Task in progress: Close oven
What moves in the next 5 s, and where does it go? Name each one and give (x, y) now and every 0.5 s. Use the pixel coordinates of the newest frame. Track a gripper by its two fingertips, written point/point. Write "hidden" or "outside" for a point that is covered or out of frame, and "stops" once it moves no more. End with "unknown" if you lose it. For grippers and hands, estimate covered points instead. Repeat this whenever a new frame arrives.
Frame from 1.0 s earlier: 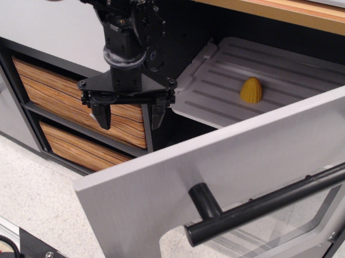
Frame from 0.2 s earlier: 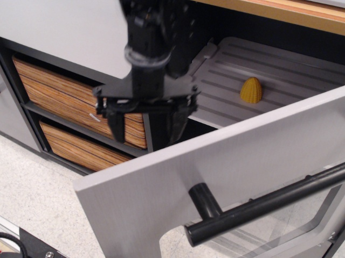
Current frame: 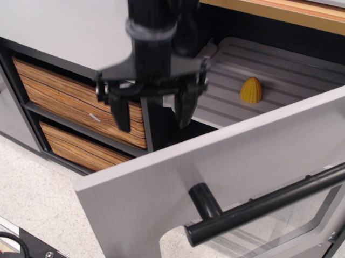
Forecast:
grey oven door with black handle: (229, 196) (229, 196) (229, 196) (228, 195) (224, 188) (216, 155) (218, 132) (221, 125) (222, 124) (231, 116) (240, 108)
black robot gripper: (126, 131)/(182, 127) (159, 102)/(230, 91) (205, 117)/(289, 104) (237, 150)/(320, 134) (225, 173)/(299, 157) (192, 120)/(262, 103) (192, 171)/(274, 166) (198, 223)/(265, 223) (196, 214)/(251, 211) (195, 194)/(247, 191) (193, 175)/(243, 170)

